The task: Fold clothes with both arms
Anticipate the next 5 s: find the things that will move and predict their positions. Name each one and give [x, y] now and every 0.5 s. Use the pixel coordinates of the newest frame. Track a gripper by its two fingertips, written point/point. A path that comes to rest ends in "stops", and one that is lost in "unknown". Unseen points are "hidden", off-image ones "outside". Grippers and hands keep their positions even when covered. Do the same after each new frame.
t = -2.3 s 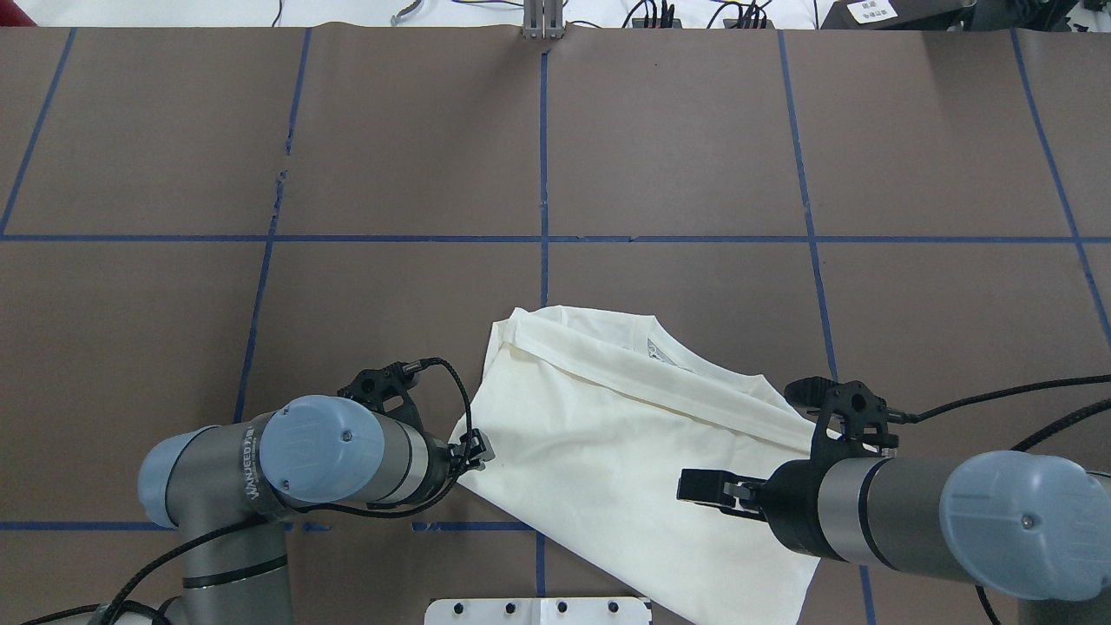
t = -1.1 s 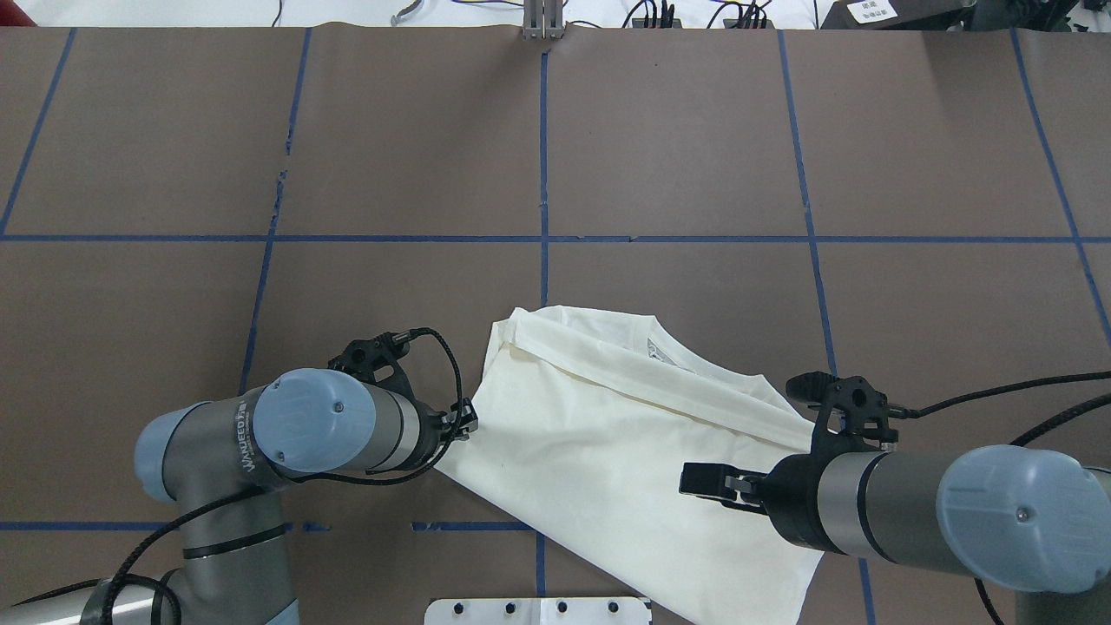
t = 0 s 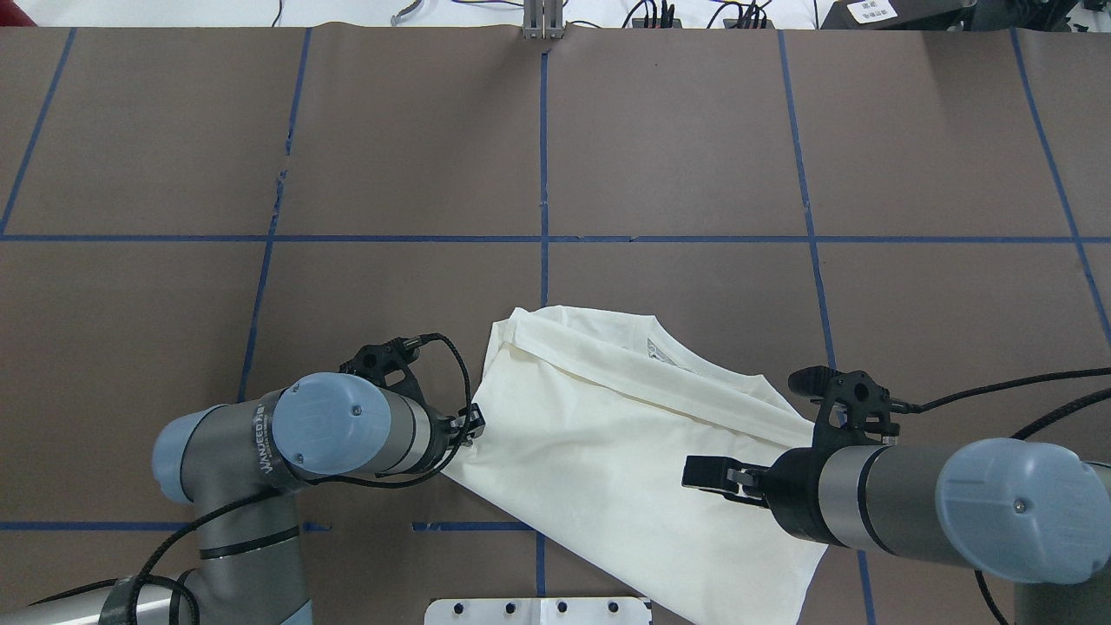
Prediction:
white shirt: [637, 458] [637, 458] [625, 444] [579, 392] [553, 352] [529, 312] stops
robot's left gripper: [437, 452]/[470, 437] [454, 444]/[456, 444] [440, 390]/[441, 390] [424, 265]/[426, 264] [439, 175]/[440, 175] [445, 145]/[446, 144] [416, 139]/[446, 129] [364, 163]/[425, 144] [331, 194]/[399, 173] [326, 202]/[395, 181] [330, 210]/[399, 190]
robot's right gripper: [687, 476]/[757, 496] [689, 472]/[760, 491] [693, 463]/[763, 483] [704, 437]/[773, 461] [713, 416]/[781, 440] [716, 410]/[783, 435] [683, 399]/[749, 420] [634, 389]/[704, 398] [599, 388]/[666, 381] [576, 396]/[640, 386] [590, 407]/[652, 392]

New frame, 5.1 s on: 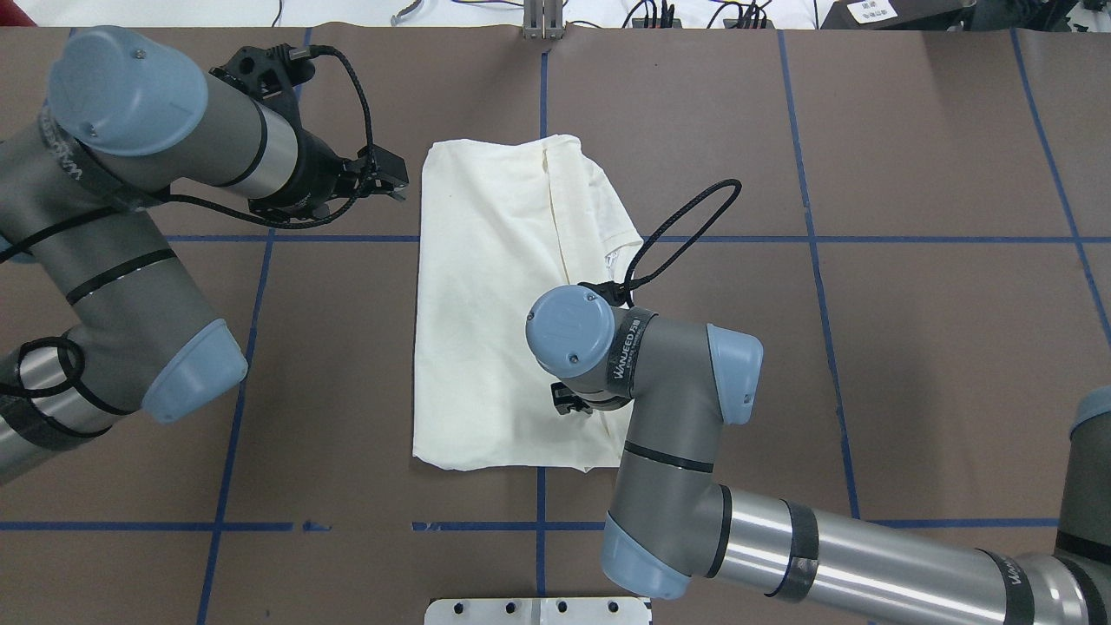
robot's left gripper: [331, 213]/[400, 193] [334, 220]/[402, 201] [339, 227]/[407, 209] [345, 236]/[412, 217] [349, 242]/[416, 224] stops
robot's right gripper: [592, 406]/[654, 391] [599, 404]/[661, 388] [609, 398]/[670, 382] [621, 385]/[683, 368] [642, 373]/[703, 354] [668, 360]/[730, 340] [632, 306]/[694, 287] [593, 259]/[651, 241] [590, 250]/[646, 232] [636, 225]/[692, 205] [657, 202]/[715, 183]

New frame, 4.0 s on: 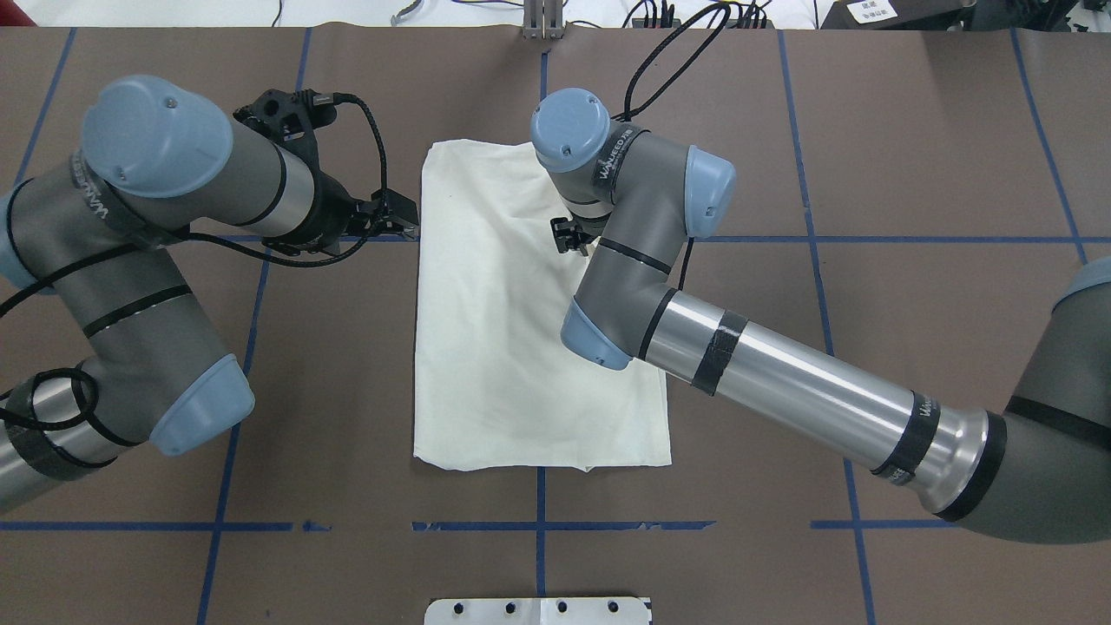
robot's left gripper: [341, 247]/[409, 233] [344, 248]/[412, 234] [348, 247]/[416, 232] [378, 307]/[442, 277] [402, 419]/[457, 377] [392, 461]/[444, 422] [399, 466]/[449, 429] [406, 464]/[452, 430] [422, 452]/[439, 440] [429, 447]/[430, 446] [431, 453]/[432, 452]
robot's right gripper: [589, 250]/[646, 232] [635, 226]/[691, 206] [658, 203]/[716, 183] [632, 208]/[697, 197] [612, 257]/[683, 258] [601, 282]/[672, 285] [602, 283]/[672, 286] [602, 281]/[673, 284] [604, 279]/[674, 282] [604, 278]/[675, 280] [601, 295]/[670, 303]

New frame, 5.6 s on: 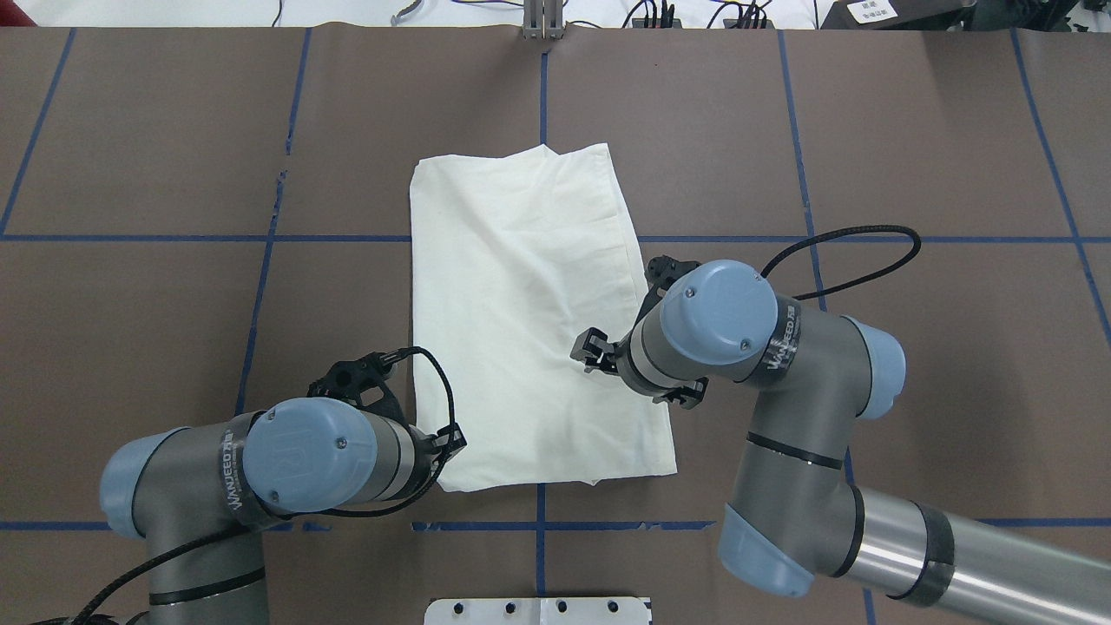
white shirt: [535, 323] [535, 323] [535, 325] [535, 325] [535, 326] [535, 327] [535, 334] [535, 342] [536, 346] [536, 351] [541, 331]
robot's left gripper: [432, 463]/[433, 462] [434, 466]/[435, 465] [436, 468]/[438, 467] [438, 468]/[440, 467] [439, 471]/[441, 470] [439, 471]/[441, 470] [439, 471]/[441, 470] [443, 520]/[445, 519] [425, 566]/[427, 565] [412, 451]/[414, 450] [423, 328]/[425, 327]
robot's right gripper: [591, 368]/[654, 395] [597, 424]/[655, 458] [601, 449]/[659, 483] [599, 445]/[654, 478] [608, 441]/[648, 464] [620, 447]/[631, 454] [613, 447]/[617, 449] [615, 497]/[619, 499] [613, 533]/[618, 535] [607, 387]/[611, 390] [596, 290]/[599, 293]

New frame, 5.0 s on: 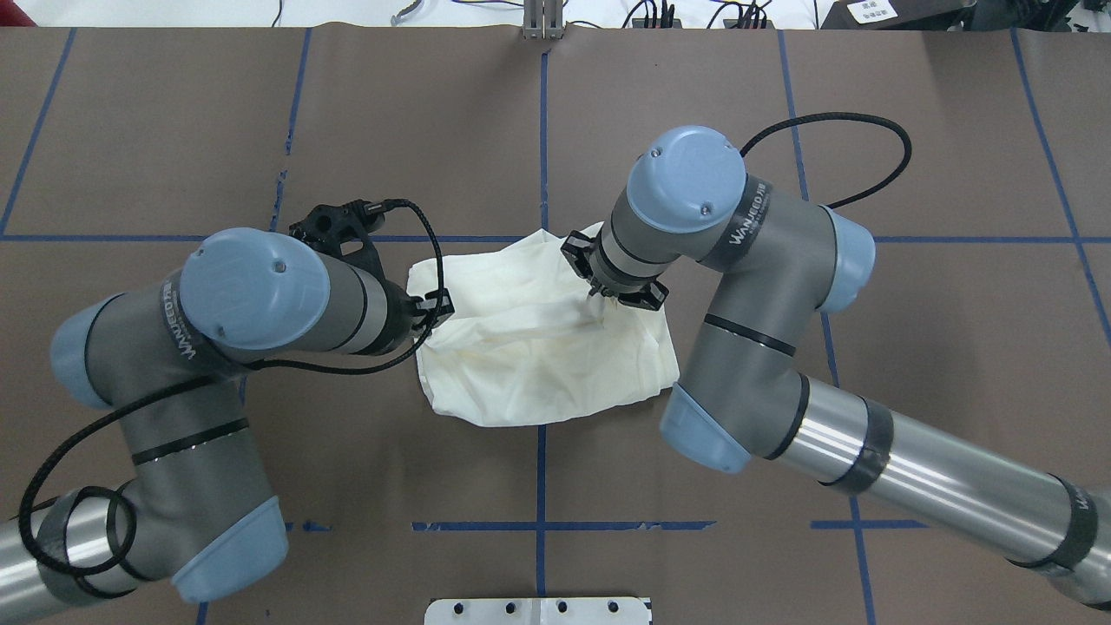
white shirt: [542, 332] [535, 317] [538, 309] [540, 304] [540, 304] [540, 304] [540, 304] [540, 304] [537, 314] [534, 325] [531, 335]
robot's left gripper: [423, 330]/[425, 329] [418, 279]/[420, 278] [414, 259]/[425, 255] [345, 223]/[408, 210] [368, 263]/[425, 240] [406, 300]/[450, 273] [447, 331]/[488, 304] [462, 355]/[504, 330] [476, 409]/[520, 388] [474, 446]/[521, 427] [430, 436]/[486, 421]
robot's right gripper: [596, 292]/[600, 294] [585, 256]/[588, 258] [578, 208]/[605, 225] [566, 176]/[622, 212] [560, 202]/[621, 229] [612, 166]/[679, 186] [652, 146]/[720, 167] [656, 143]/[724, 164] [658, 137]/[726, 159] stops

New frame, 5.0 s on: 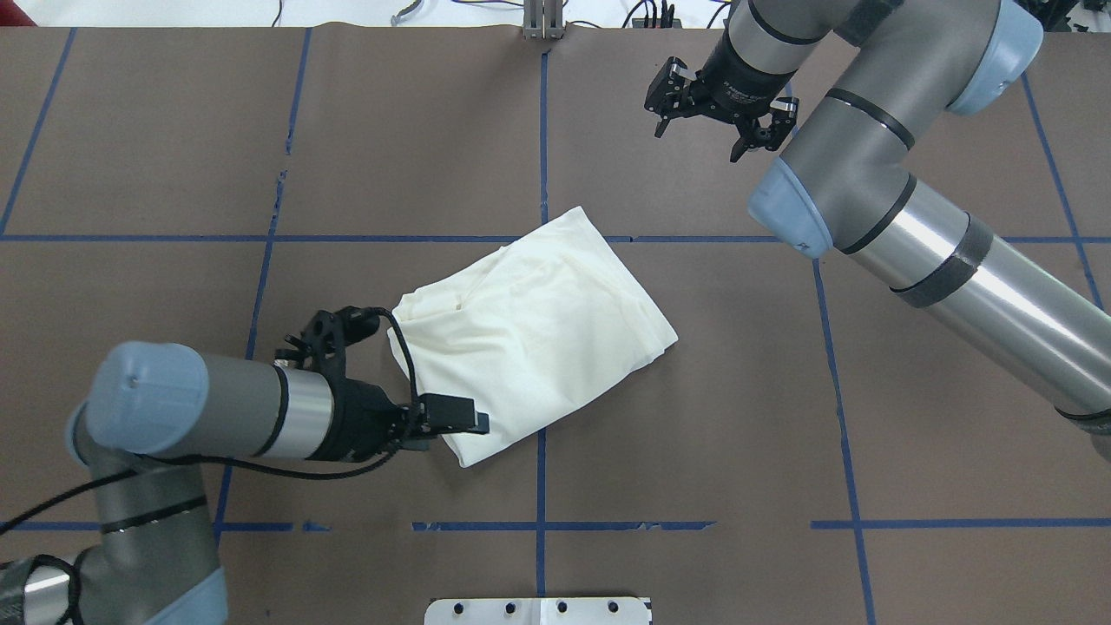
robot's left gripper: [432, 438]/[488, 422] [286, 299]/[351, 294] outside/[48, 163] outside outside outside outside stops
robot's right gripper: [662, 134]/[730, 156] [745, 132]/[815, 148] [971, 161]/[1046, 154] outside outside outside outside outside outside outside outside

